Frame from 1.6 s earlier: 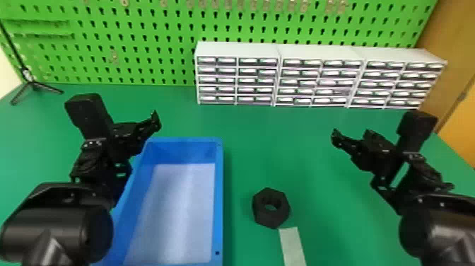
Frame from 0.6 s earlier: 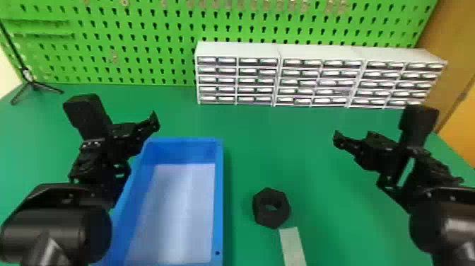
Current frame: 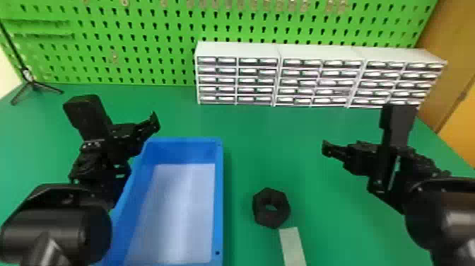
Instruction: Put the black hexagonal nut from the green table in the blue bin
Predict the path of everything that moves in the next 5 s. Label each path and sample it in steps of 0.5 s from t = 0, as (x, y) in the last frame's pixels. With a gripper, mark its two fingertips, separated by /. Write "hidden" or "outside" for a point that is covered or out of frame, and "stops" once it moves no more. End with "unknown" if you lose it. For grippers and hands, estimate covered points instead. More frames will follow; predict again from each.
robot's right gripper: (323, 143)/(354, 143) (317, 150)/(349, 149) (321, 166)/(354, 166) (322, 177)/(355, 176) (308, 190)/(341, 187) (309, 183)/(343, 178) (307, 181)/(340, 176) (307, 180)/(341, 175) (310, 176)/(344, 171) (307, 173)/(341, 168) (302, 175)/(335, 170)

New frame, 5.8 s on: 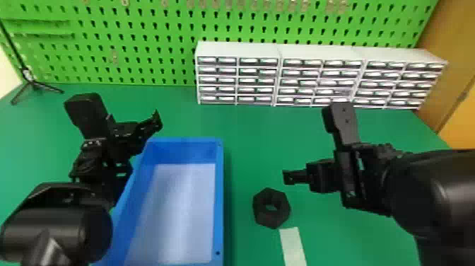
robot's right gripper: (285, 175)/(316, 168) (276, 176)/(307, 168) (278, 176)/(308, 169) (284, 179)/(314, 173) (288, 183)/(318, 177) (282, 188)/(311, 180) (279, 187)/(307, 179) (277, 188)/(305, 180) (274, 185)/(301, 177) (268, 189)/(295, 180) (268, 193)/(294, 184)

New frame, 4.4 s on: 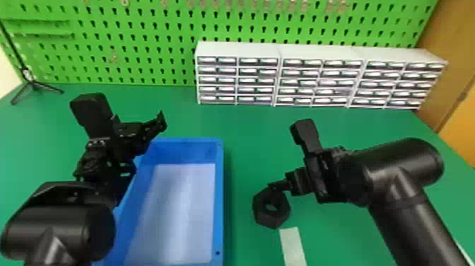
black hexagonal nut: (271, 207) (271, 207) (271, 207) (271, 207) (271, 209) (274, 208) (277, 205) (276, 204) (283, 195) (295, 169) (290, 128)
robot's right gripper: (269, 188)/(296, 179) (268, 192)/(294, 183) (269, 197)/(294, 188) (269, 201)/(294, 191) (271, 205)/(296, 194) (273, 206)/(297, 196) (278, 203)/(286, 199) (277, 203)/(286, 199) (288, 192)/(294, 189) (301, 165)/(308, 162) (304, 114)/(311, 112)

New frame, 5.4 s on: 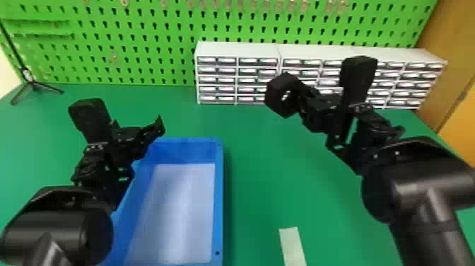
black hexagonal nut: (285, 95) (232, 103) (196, 125) (176, 141) (174, 153) (177, 173) (181, 192) (183, 200) stops
robot's right gripper: (290, 89)/(297, 87) (236, 97)/(243, 95) (198, 119)/(204, 116) (178, 136)/(185, 132) (175, 140)/(184, 135) (171, 146)/(192, 134) (172, 148)/(192, 136) (174, 147)/(195, 136) (179, 147)/(200, 136) (195, 143)/(215, 133) (243, 134)/(264, 129)

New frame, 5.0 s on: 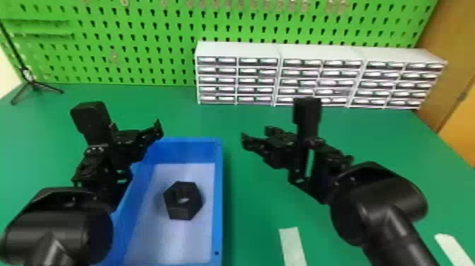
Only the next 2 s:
robot's right gripper: (243, 134)/(264, 129) (289, 136)/(311, 134) (327, 137)/(351, 138) (346, 149)/(372, 153) (341, 149)/(367, 151)

